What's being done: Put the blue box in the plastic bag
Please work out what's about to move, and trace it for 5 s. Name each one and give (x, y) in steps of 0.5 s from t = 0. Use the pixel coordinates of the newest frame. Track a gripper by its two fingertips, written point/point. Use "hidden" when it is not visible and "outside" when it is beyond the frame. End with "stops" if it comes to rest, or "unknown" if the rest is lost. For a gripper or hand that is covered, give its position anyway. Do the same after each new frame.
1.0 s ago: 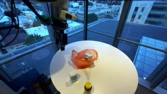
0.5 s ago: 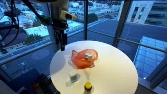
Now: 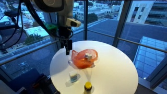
blue and white box: (74, 77) (74, 77) (74, 77) (74, 77) (74, 77) (74, 77) (76, 69) (78, 60) (80, 52) stops
gripper: (67, 55)/(62, 49) (70, 64)/(66, 57) (71, 75)/(69, 66) (73, 79)/(72, 70) (76, 80)/(73, 71) (77, 77)/(76, 73) (81, 72)/(80, 68) (84, 61)/(82, 58) (83, 52)/(81, 49) stops

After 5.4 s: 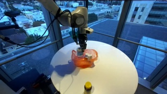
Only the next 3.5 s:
blue and white box: (80, 52) (80, 53) (81, 53) (81, 53) (81, 53) (81, 54) (82, 56) (82, 58)
gripper: (83, 52)/(82, 50) (84, 52)/(82, 50) (84, 54)/(82, 52) (85, 53)/(83, 51) (83, 53)/(82, 51) (84, 54)/(81, 51) (84, 52)/(79, 48) (82, 50)/(77, 46)

